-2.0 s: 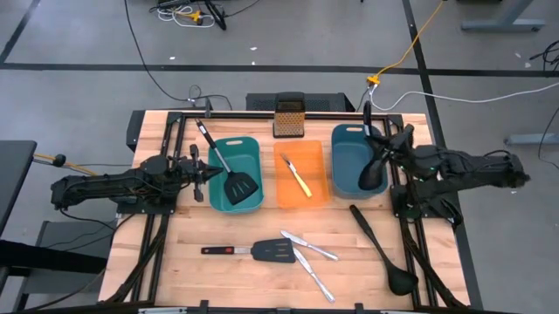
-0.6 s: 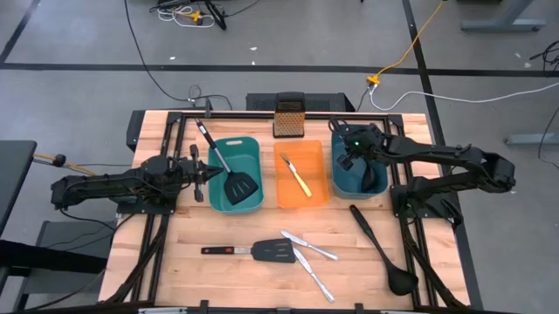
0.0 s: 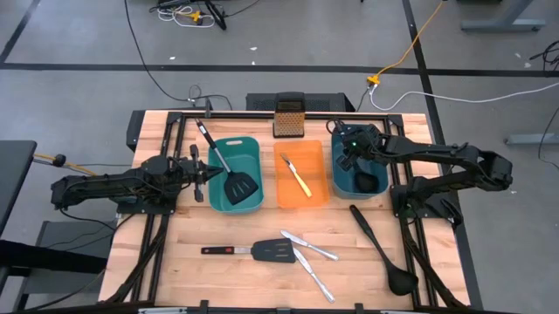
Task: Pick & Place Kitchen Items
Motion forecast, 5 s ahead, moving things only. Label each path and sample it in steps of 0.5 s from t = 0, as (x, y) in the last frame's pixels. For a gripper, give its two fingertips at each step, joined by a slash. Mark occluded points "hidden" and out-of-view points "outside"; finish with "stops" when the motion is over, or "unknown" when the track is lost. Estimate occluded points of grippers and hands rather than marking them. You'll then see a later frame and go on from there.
robot's left gripper: (224, 169)/(224, 170) (224, 170)/(224, 170) (224, 170)/(224, 171) (224, 170)/(224, 171) (224, 170)/(224, 171) (224, 179)/(224, 179) (226, 186)/(226, 186) (227, 219)/(227, 220) (227, 246)/(225, 256) stops
robot's right gripper: (343, 147)/(348, 141) (336, 144)/(341, 138) (356, 156)/(356, 155) (363, 167)/(363, 167) (358, 179)/(358, 179) (355, 181)/(355, 181) stops

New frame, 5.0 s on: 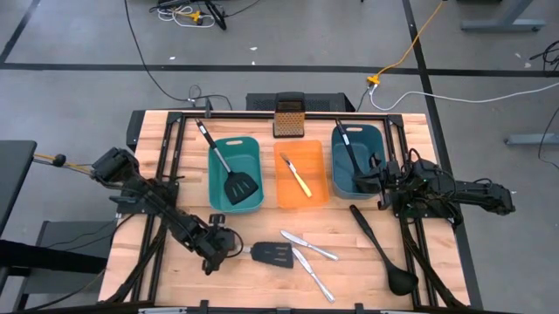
slotted spatula with red dot on handle: (250, 250) (250, 251) (238, 224) (219, 183) (220, 159) (222, 152) (219, 161) (219, 170) (221, 175) (223, 180) (227, 182)
teal plastic bin: (235, 174) (235, 174) (235, 174) (235, 174) (235, 174) (235, 174) (235, 174) (235, 174) (234, 179) (233, 186) (233, 186)
robot's left gripper: (226, 244)/(224, 253) (228, 247)/(226, 254) (222, 209)/(220, 217) (211, 189)/(210, 197) (200, 145)/(201, 152) (195, 131)/(194, 137) (199, 142)/(196, 146) (207, 149)/(203, 152) (209, 155)/(205, 158) (209, 149)/(202, 155) (218, 151)/(216, 163)

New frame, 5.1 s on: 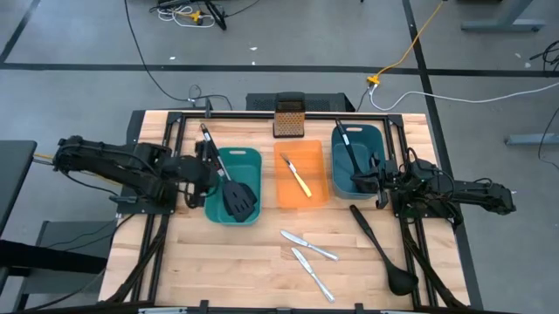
slotted spatula with red dot on handle: (228, 182) (228, 182) (228, 182) (229, 177) (232, 169) (236, 160) (233, 158) stops
teal plastic bin: (233, 186) (233, 186) (233, 186) (234, 181) (237, 172) (241, 163) (238, 160) stops
wide black slotted spatula: (227, 172) (227, 172) (227, 172) (227, 169) (231, 161) (237, 152) (233, 150) stops
robot's left gripper: (224, 168)/(222, 181) (238, 211)/(235, 226) (246, 214)/(243, 232) (243, 212)/(242, 220) (241, 200)/(241, 200) (243, 197)/(242, 199) (249, 194)/(249, 196) (245, 192)/(245, 193) (246, 190)/(246, 194) (240, 178)/(238, 191) (219, 177)/(219, 178)

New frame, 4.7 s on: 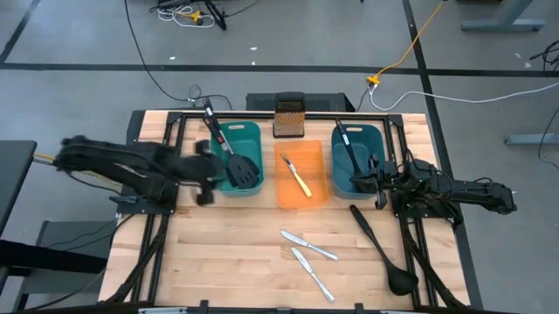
robot's left gripper: (226, 167)/(227, 179) (217, 175)/(217, 176) (222, 185)/(222, 186) stops
robot's right gripper: (350, 180)/(350, 180) (350, 179)/(350, 179) (350, 179)/(350, 178) (350, 178)/(350, 178) (352, 175)/(352, 173) (331, 196)/(330, 195) (320, 240)/(320, 238) (320, 256)/(322, 246) (322, 261)/(324, 251) (321, 255)/(323, 247) (320, 245)/(321, 242)

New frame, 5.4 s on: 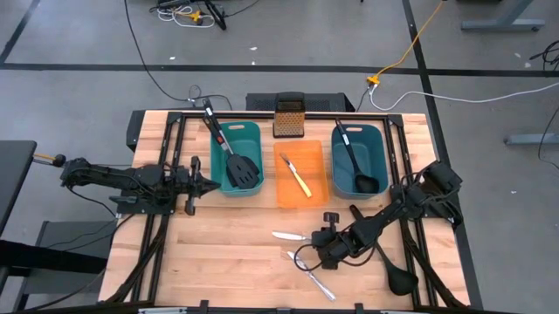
robot's left gripper: (221, 185)/(221, 186) (231, 197)/(231, 197) (258, 221)/(258, 221) (272, 233)/(272, 233) stops

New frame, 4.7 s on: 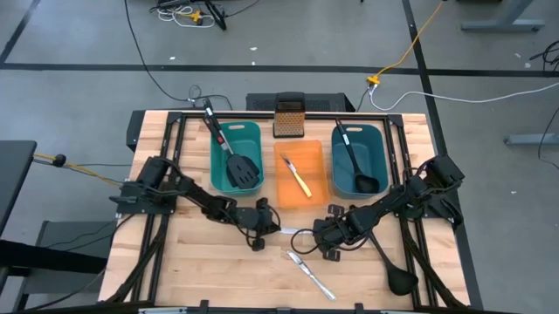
silver table knife: (303, 232) (303, 232) (301, 232) (306, 228) (300, 225) (297, 212) (304, 186) (297, 171) (300, 169) stops
robot's left gripper: (275, 231)/(275, 231) (276, 231)/(276, 231) (275, 231)/(275, 232) (266, 226)/(265, 226) (248, 212)/(248, 212) (254, 221)/(253, 221) (248, 213)/(248, 214) (241, 207)/(241, 208) stops
robot's right gripper: (325, 238)/(326, 229) (326, 236)/(326, 232) (324, 236)/(324, 232) (324, 233)/(324, 228) (319, 231)/(319, 226) (316, 221)/(317, 216) (329, 197)/(332, 193) (316, 184)/(318, 180) (311, 179)/(314, 176) (307, 185)/(310, 182) (306, 185)/(311, 181)

